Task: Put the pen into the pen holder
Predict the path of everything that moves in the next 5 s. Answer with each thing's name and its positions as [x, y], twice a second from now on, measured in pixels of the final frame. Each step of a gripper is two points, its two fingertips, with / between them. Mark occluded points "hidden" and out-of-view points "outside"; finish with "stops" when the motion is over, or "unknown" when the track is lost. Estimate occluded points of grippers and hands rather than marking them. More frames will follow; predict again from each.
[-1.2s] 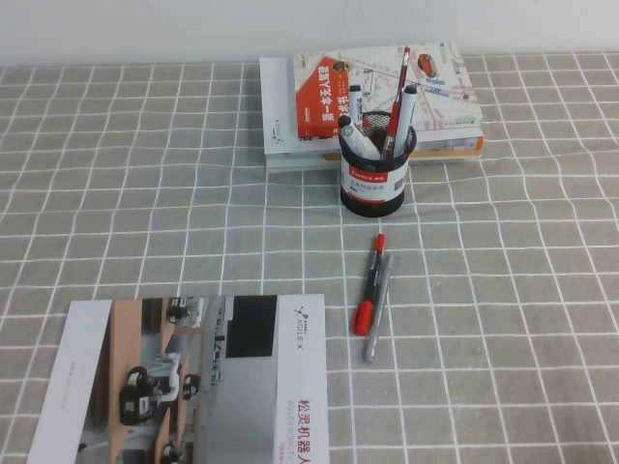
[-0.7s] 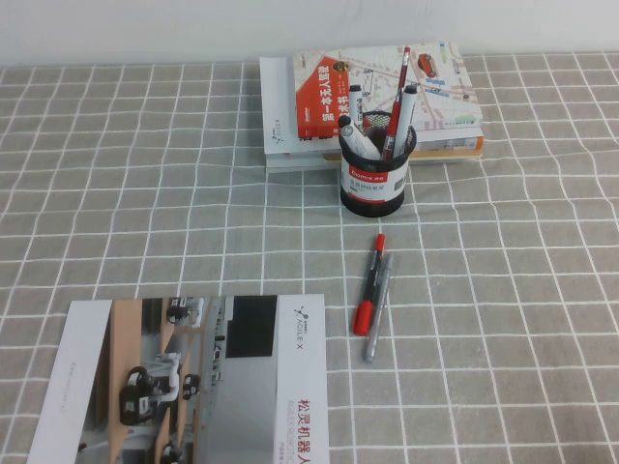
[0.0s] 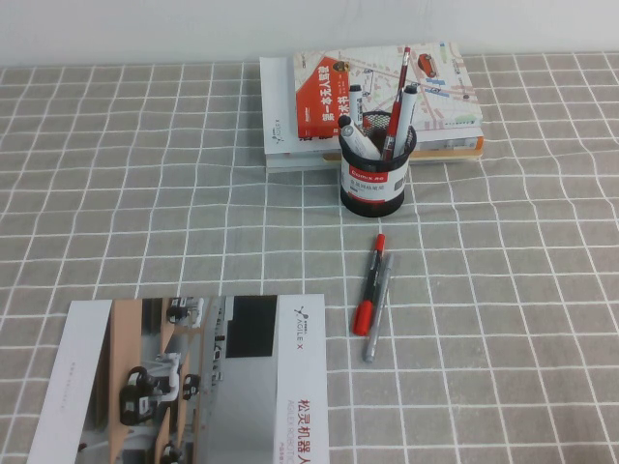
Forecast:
silver pen: [379, 307] [379, 307] [379, 307] [379, 307] [379, 307] [379, 307] [379, 307] [379, 307] [382, 310] [385, 312] [358, 246]
red and black pen: [369, 285] [369, 285] [369, 285] [369, 285] [369, 285] [369, 285] [369, 285] [367, 284] [358, 284] stops
robot's left gripper: outside outside outside stops
robot's right gripper: outside outside outside outside outside [584, 341]/[584, 341] [433, 299]/[442, 296] [376, 297]/[405, 295] [377, 298]/[385, 298] [380, 305]/[390, 305] [351, 229]/[356, 228]

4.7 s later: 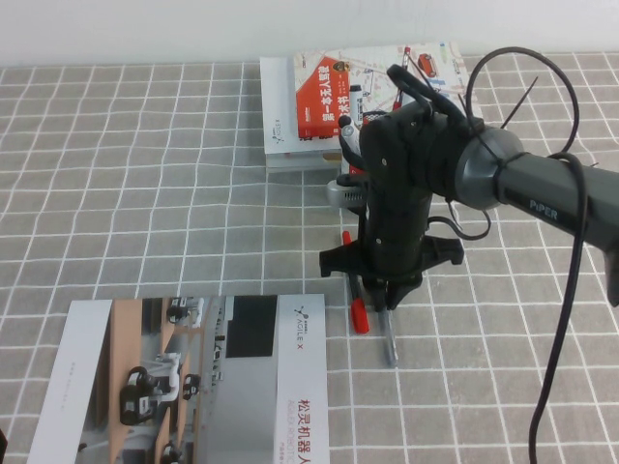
silver pen: [386, 312] [339, 201] [367, 119] [390, 68] [388, 130] [386, 138] stops
robot's right gripper: [382, 303]/[387, 303] [337, 191]/[342, 190] [440, 53]/[444, 53] [379, 76]/[383, 75] [388, 95]/[409, 92] [524, 26]/[524, 26] outside outside outside outside outside

